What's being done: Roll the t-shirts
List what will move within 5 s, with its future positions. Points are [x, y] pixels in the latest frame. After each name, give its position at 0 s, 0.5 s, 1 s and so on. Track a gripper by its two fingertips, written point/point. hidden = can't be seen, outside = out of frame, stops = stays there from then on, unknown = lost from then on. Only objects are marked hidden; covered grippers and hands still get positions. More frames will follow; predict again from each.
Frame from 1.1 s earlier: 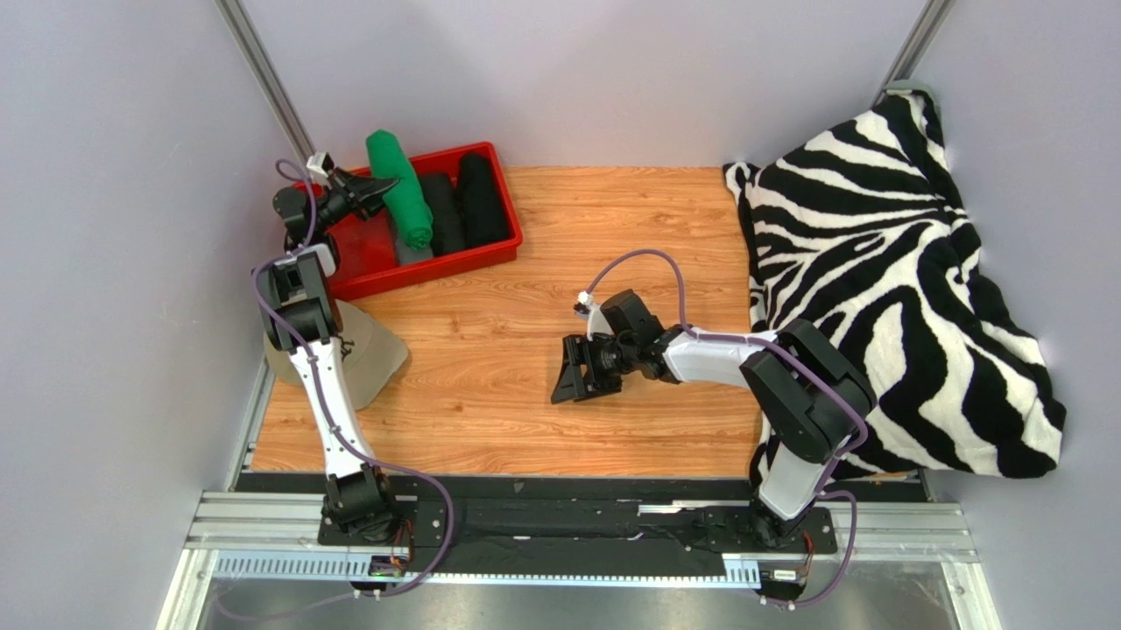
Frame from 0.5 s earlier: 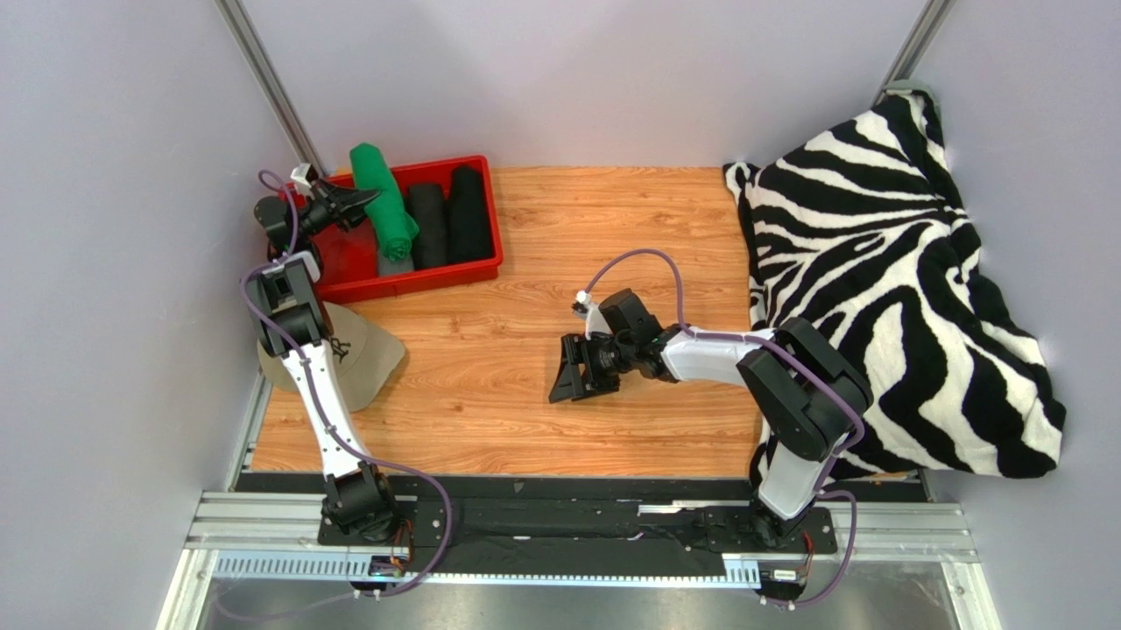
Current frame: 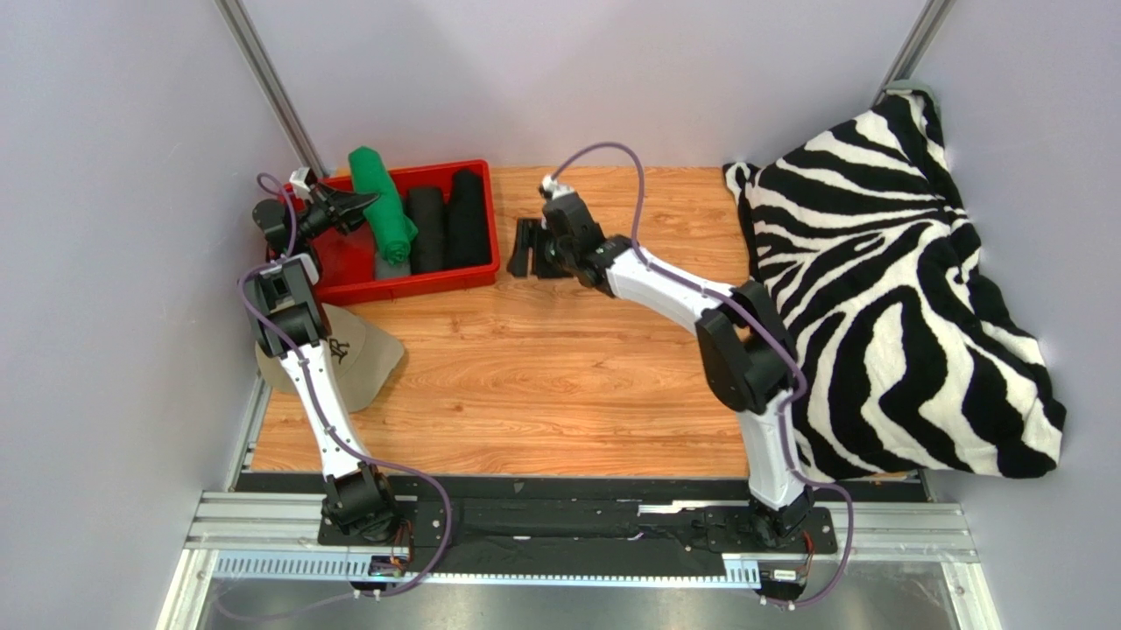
green rolled t-shirt: [382, 205] [382, 209] [380, 212] [380, 213] [387, 214] [379, 204] [385, 211] [392, 221] [391, 237] [386, 256] [364, 267]
red plastic bin: [387, 233] [387, 233] [385, 234] [385, 234] [392, 236] [410, 241] [422, 238] [425, 238] [429, 239] [431, 247] [432, 250]
grey rolled t-shirt: [389, 234] [389, 235] [387, 236] [387, 236] [394, 238] [411, 240] [426, 234] [430, 235] [435, 239] [431, 247] [432, 249]
charcoal rolled t-shirt: [427, 229] [427, 230] [426, 233] [426, 233] [432, 233] [446, 232] [461, 226] [465, 226] [468, 227] stops
black rolled t-shirt: [466, 219] [466, 219] [466, 222] [466, 222] [471, 221] [486, 216] [501, 210] stops
tan baseball cap: [329, 359] [329, 359] [329, 359] [329, 359] [333, 367] [329, 380] [329, 382] [329, 382] [329, 383] [326, 389] [323, 392]
robot's left gripper: [379, 198]/[378, 196] [380, 202]/[379, 201] [379, 205]/[379, 203] [380, 205]/[379, 203] [386, 207]/[385, 206] [375, 194]/[374, 192] [387, 203]/[386, 201] [392, 215]/[391, 213] [390, 235]/[390, 233] [387, 261]/[388, 259] [360, 269]/[362, 267]
robot's right gripper: [513, 266]/[541, 266] [502, 236]/[530, 238] [492, 246]/[519, 247] [491, 259]/[505, 259] [501, 255]/[508, 255] [530, 242]/[536, 242] [539, 238]/[545, 238] [545, 239]/[551, 238] stops

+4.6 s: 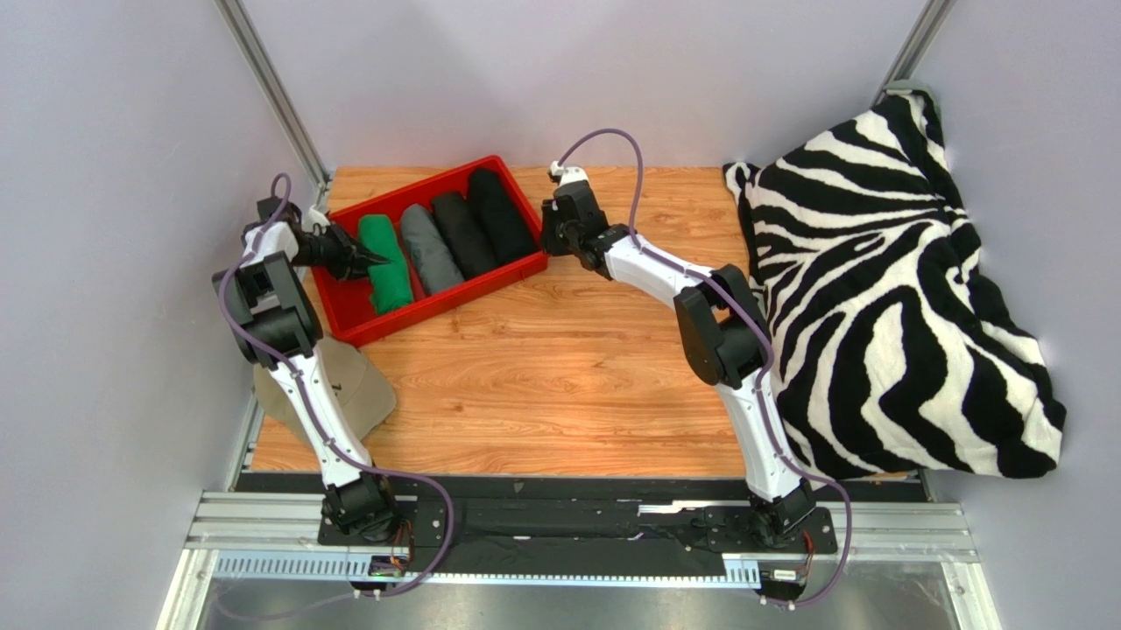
green rolled t-shirt: [384, 263] [356, 269] [355, 270] [358, 270] [361, 264] [373, 245] [372, 242] [365, 236] stops
red plastic bin: [431, 250] [433, 250] [433, 250] [433, 249] [436, 244] [447, 229] stops
grey rolled t-shirt: [429, 250] [433, 248] [433, 248] [434, 248] [438, 244] [448, 229] stops
charcoal rolled t-shirt: [462, 236] [466, 235] [466, 234] [467, 234] [472, 231] [483, 220] stops
black rolled t-shirt: [501, 217] [504, 215] [504, 215] [505, 215] [509, 212] [522, 205] stops
robot's left gripper: [384, 266]/[384, 264] [351, 268]/[353, 266] [347, 270]/[350, 266] [328, 266]/[352, 242] [328, 259]/[352, 238] [377, 251]/[392, 240] [400, 254]/[410, 249] [375, 246]/[384, 242] [372, 241]/[390, 230] [388, 218]/[423, 201] [476, 274]/[516, 270]
robot's right gripper: [549, 239]/[555, 238] [551, 238]/[557, 238] [551, 238]/[557, 238] [551, 239]/[557, 238] [554, 238]/[560, 238] [564, 234]/[570, 235] [564, 235]/[570, 235] [559, 237]/[565, 237] [552, 241]/[559, 241] [540, 239]/[569, 241] [584, 238]/[618, 246]

